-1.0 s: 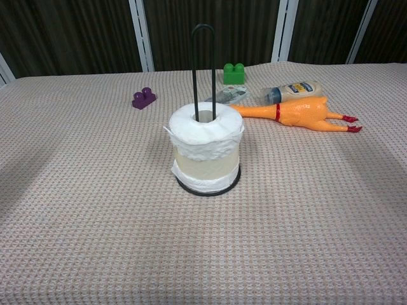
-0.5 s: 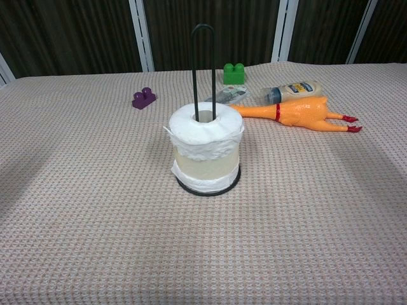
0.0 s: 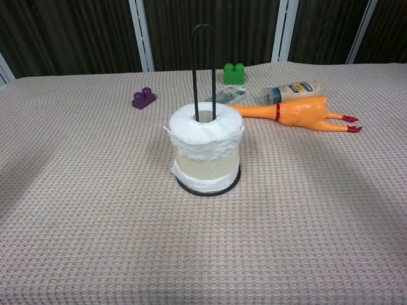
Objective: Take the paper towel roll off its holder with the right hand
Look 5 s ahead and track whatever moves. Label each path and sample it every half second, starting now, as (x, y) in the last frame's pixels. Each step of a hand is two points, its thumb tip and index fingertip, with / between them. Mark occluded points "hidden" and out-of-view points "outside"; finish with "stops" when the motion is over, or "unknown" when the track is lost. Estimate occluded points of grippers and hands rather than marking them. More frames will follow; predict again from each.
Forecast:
white paper towel roll: (206, 147) (206, 147) (206, 147) (206, 147) (206, 147) (206, 148) (206, 145) (209, 86) (243, 7) (326, 25) (358, 88)
right robot hand: outside (319, 120)/(298, 43) (259, 132)/(242, 66) (229, 140)/(215, 82) (216, 155)/(203, 94) (213, 165)/(202, 102) (210, 150)/(201, 99) (211, 116)/(201, 55) outside (365, 26)/(353, 0) (376, 96)/(356, 43)

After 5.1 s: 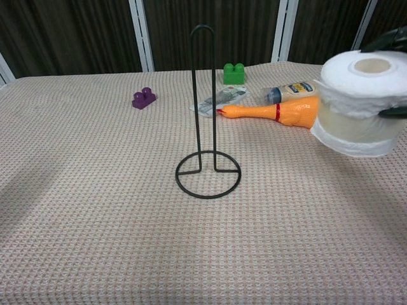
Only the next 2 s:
white paper towel roll: (362, 103) (350, 146) (354, 150) stops
right robot hand: (379, 114)/(357, 53) (363, 156)/(340, 93) (403, 114)/(385, 30) outside outside

